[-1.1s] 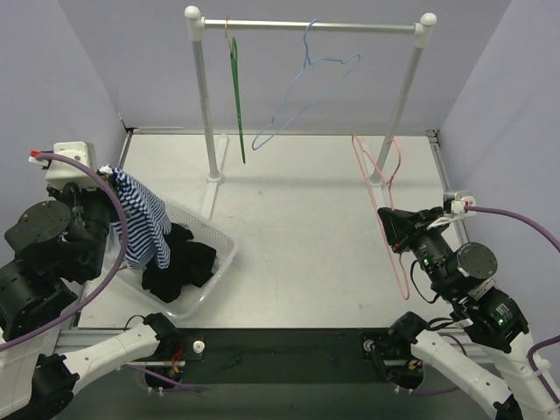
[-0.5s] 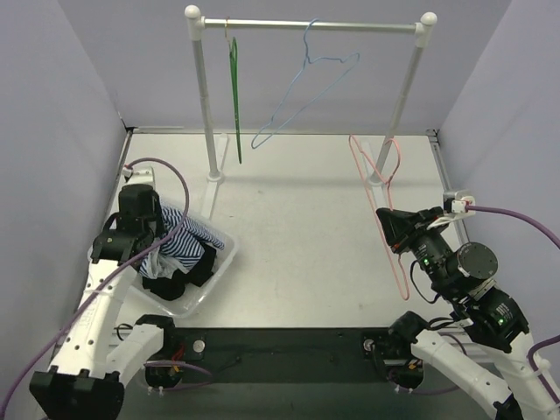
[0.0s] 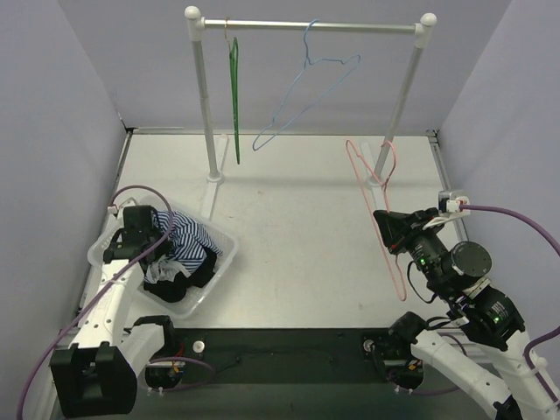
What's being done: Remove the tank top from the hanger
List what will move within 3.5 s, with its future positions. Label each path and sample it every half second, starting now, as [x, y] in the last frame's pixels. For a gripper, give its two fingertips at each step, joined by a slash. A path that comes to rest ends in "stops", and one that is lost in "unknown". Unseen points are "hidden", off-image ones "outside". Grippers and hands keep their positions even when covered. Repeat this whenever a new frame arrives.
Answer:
pink wire hanger: [379, 213] [370, 205] [365, 156] [356, 115] [367, 105] [377, 96] [373, 90] [374, 97]
robot's left gripper: [161, 249]/[167, 244] [145, 235]/[170, 218] [150, 241]/[177, 228] [153, 239]/[181, 229] [154, 238]/[183, 229] [161, 237]/[190, 232] [167, 234]/[195, 231] [183, 230]/[209, 234]
robot's right gripper: [376, 211]/[376, 211] [364, 207]/[364, 207] [361, 147]/[362, 147] [352, 107]/[352, 107] [367, 85]/[367, 85] [373, 91]/[374, 91] [373, 108]/[400, 114] [376, 187]/[406, 194]

